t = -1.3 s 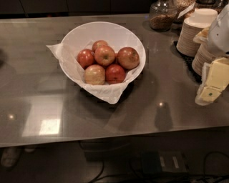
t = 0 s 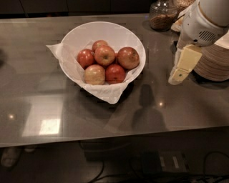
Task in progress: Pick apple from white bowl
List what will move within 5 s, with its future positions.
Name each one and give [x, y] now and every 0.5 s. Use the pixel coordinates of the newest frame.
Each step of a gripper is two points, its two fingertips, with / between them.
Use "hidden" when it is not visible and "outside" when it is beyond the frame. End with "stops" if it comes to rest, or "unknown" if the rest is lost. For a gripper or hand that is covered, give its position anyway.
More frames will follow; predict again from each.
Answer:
robot gripper with yellow fingers: [173, 82]/[172, 28] [168, 81]/[169, 27] [156, 75]/[160, 25] [144, 67]/[147, 35] [137, 64]/[140, 39] [133, 64]/[136, 37] [127, 66]/[129, 38] [124, 69]/[125, 42] [125, 72]/[125, 47] [124, 69]/[125, 49] [124, 70]/[125, 49]

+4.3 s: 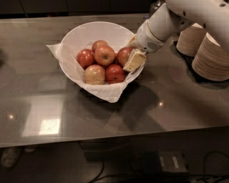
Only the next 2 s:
large red apple: [128, 58] [127, 58] [127, 55] [127, 46] [130, 29]
robot gripper with yellow fingers: [125, 69]/[126, 49] [124, 70]/[125, 49] [123, 66]/[125, 45] [124, 58]/[125, 35] [127, 44]/[126, 16]

